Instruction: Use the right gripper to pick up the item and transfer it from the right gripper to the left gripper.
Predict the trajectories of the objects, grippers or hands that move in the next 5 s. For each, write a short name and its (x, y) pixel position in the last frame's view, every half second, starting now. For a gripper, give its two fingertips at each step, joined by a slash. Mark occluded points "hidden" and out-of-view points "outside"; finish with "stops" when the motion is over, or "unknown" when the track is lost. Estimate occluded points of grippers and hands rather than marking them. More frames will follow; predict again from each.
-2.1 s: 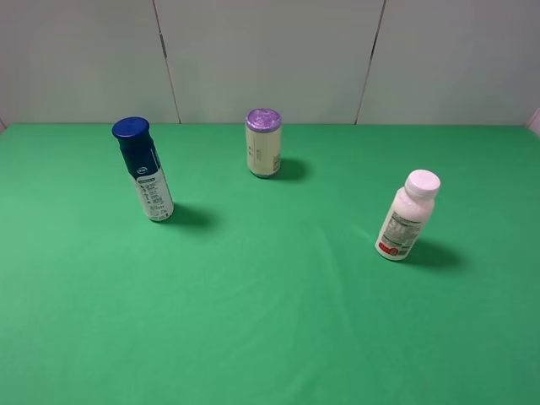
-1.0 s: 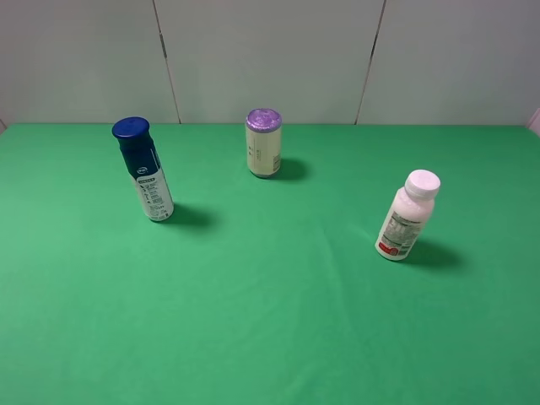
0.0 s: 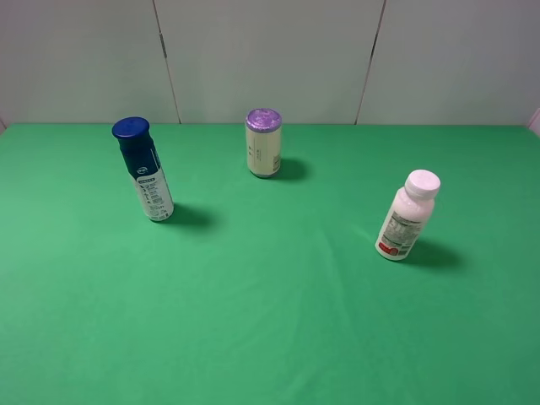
right gripper: outside outside outside outside outside (441, 161)/(518, 156) (404, 167)/(476, 163) (392, 191)/(460, 190) (386, 208)/(452, 208) (383, 210)/(445, 211) (388, 208)/(438, 208)

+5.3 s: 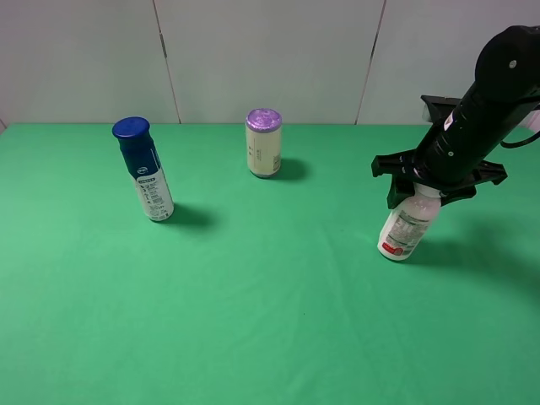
white plastic bottle with red label: (411, 219) (427, 210) (442, 172) (403, 141) (369, 121) (363, 115) (362, 116) (356, 118) (352, 119) stops
left gripper: outside outside outside outside outside outside outside outside (55, 112)/(79, 207) (135, 68)/(140, 178) (193, 74)/(201, 181)
right gripper: (391, 208)/(435, 207) (406, 196)/(451, 195) (420, 149)/(461, 156) (382, 112)/(418, 126) (348, 82)/(378, 104) (342, 73)/(372, 97) (340, 73)/(369, 97) (334, 73)/(364, 99) (330, 74)/(360, 101) stops

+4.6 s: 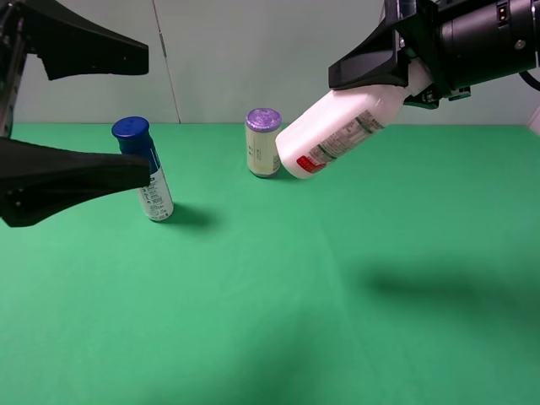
left gripper: (148, 59)/(149, 172) (204, 77)/(213, 183) (270, 81)/(289, 175) (290, 88)/(309, 178) (324, 95)/(342, 179) (336, 96)/(354, 173) (336, 102)/(357, 162) (336, 103)/(358, 159) (336, 103)/(358, 159) (336, 109)/(357, 166) (336, 109)/(357, 166)
right gripper: (329, 78)/(359, 103) (328, 76)/(358, 102) (328, 77)/(358, 103) (328, 75)/(357, 101) (327, 74)/(357, 100) (327, 74)/(357, 100) (327, 74)/(357, 101) (327, 74)/(357, 101) (327, 74)/(357, 101) (316, 52)/(372, 101) (335, 20)/(393, 49)

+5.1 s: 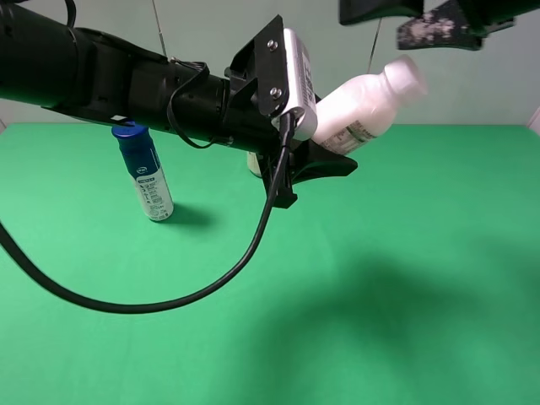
white plastic bottle with red label: (354, 114) (354, 113) (355, 112) (355, 111) (355, 111) (355, 111) (357, 107) (359, 103) (359, 102) (350, 113) (322, 37)
left gripper: (336, 109)/(357, 166) (337, 108)/(358, 166) (337, 108)/(359, 166) (337, 108)/(359, 166) (337, 108)/(359, 166) (337, 108)/(359, 166) (339, 104)/(361, 162) (341, 100)/(362, 159) (341, 100)/(363, 159) (335, 111)/(353, 169) (309, 47)/(327, 112)

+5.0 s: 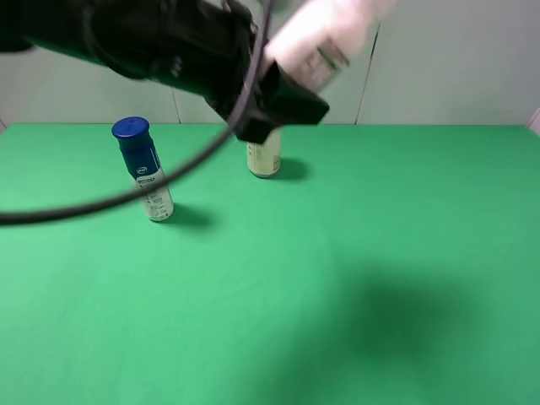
white plastic bottle with red label: (322, 37) (199, 41) (92, 45) (44, 59) (24, 93) (22, 146) (40, 180) (49, 202) (55, 209) (64, 220) (74, 231)
left gripper: (309, 47)/(327, 112) (207, 46)/(225, 95) (116, 48)/(136, 83) (65, 65)/(92, 95) (36, 99)/(68, 124) (23, 149)/(60, 168) (37, 186)/(75, 199) (45, 207)/(83, 219) (49, 216)/(87, 227) (58, 229)/(95, 238) (66, 242)/(102, 250)

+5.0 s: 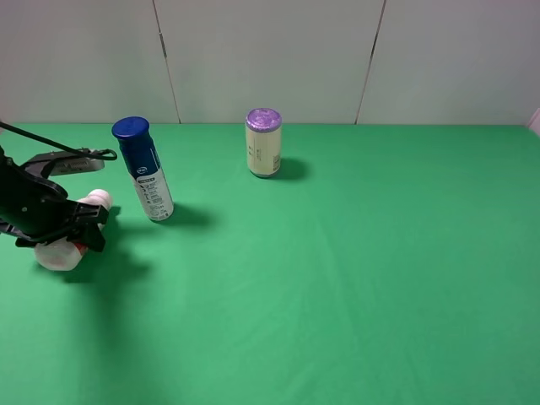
left gripper: (66, 242)/(102, 250) (63, 243)/(105, 247) (54, 242)/(109, 237) (16, 208)/(82, 203) (0, 177)/(37, 175) outside outside outside outside outside outside

